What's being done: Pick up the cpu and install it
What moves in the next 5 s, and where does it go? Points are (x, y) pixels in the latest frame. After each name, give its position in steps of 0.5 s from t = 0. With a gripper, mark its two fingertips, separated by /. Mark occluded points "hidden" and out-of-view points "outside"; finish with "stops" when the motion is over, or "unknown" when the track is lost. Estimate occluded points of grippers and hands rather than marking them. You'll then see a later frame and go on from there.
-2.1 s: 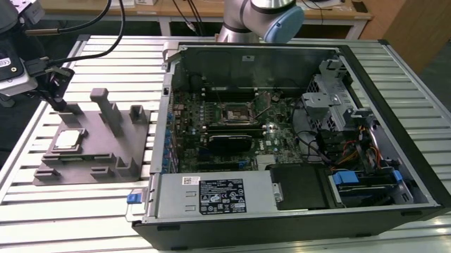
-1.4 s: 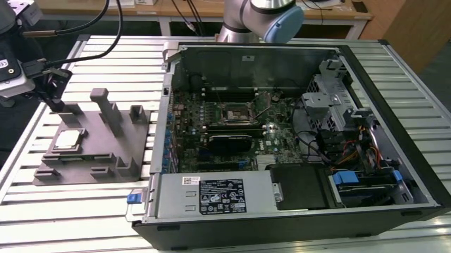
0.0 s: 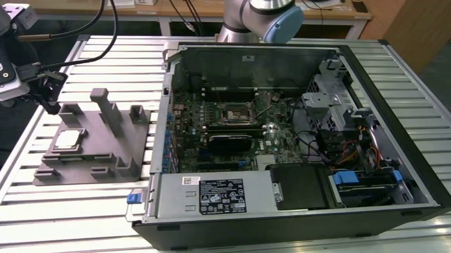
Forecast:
gripper: (66, 122)/(65, 122) (65, 123)/(65, 123) (65, 124)/(65, 124) (66, 126)/(66, 126) (66, 127)/(66, 127) (66, 128)/(66, 128) (66, 129)/(66, 129) (67, 130)/(66, 130) (67, 132)/(67, 132) (68, 134)/(68, 134) (69, 136)/(69, 136)

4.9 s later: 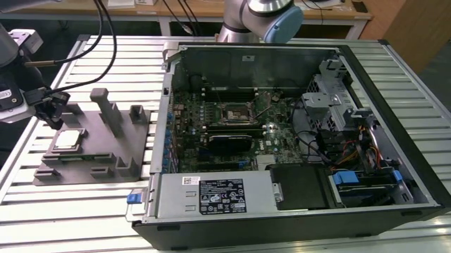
gripper: (69, 135)/(68, 135) (70, 137)/(69, 137) (70, 138)/(70, 138) (71, 139)/(71, 139) (72, 141)/(72, 141) (73, 142)/(73, 142) (74, 143)/(74, 143) stops

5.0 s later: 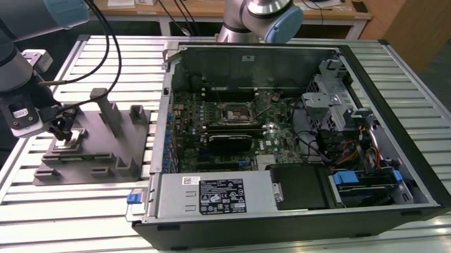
gripper: (77, 145)/(74, 145) (86, 145)/(64, 145) (89, 144)/(60, 144) (90, 144)/(58, 144) (92, 145)/(60, 146) (93, 146)/(61, 148) (94, 146)/(62, 148) (94, 146)/(62, 148) (94, 146)/(62, 148) (92, 147)/(65, 148) (92, 147)/(66, 148)

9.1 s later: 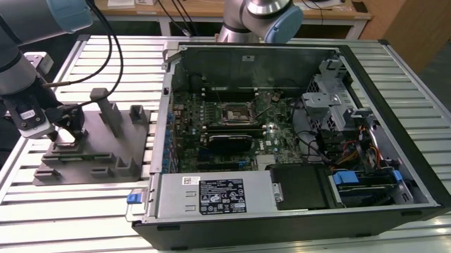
silver square CPU: (66, 136) (64, 134) (63, 132) (61, 131) (60, 129) (58, 127) (56, 125) (55, 123) (53, 122) (51, 120) (50, 118)
gripper: (87, 145)/(67, 146) (86, 145)/(67, 146) (85, 143)/(66, 144) (83, 141)/(64, 142) (82, 139)/(62, 140) (80, 137)/(60, 138) (79, 136)/(59, 137) (78, 134)/(57, 135) (77, 133)/(56, 134) (75, 131)/(54, 132) (74, 129)/(53, 130)

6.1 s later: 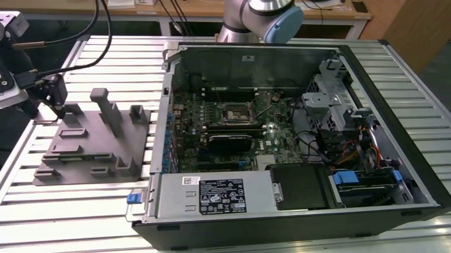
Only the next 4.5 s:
silver square CPU: (46, 114) (45, 112) (43, 110) (40, 107) (37, 103) (34, 100) (31, 96) (28, 93) (25, 90) (22, 87)
gripper: (71, 126)/(50, 127) (70, 124)/(48, 125) (68, 122)/(46, 123) (66, 119)/(44, 120) (64, 116)/(41, 117) (61, 113)/(38, 114) (59, 111)/(36, 112) (57, 108)/(33, 109) (55, 105)/(30, 106) (53, 102)/(28, 103)

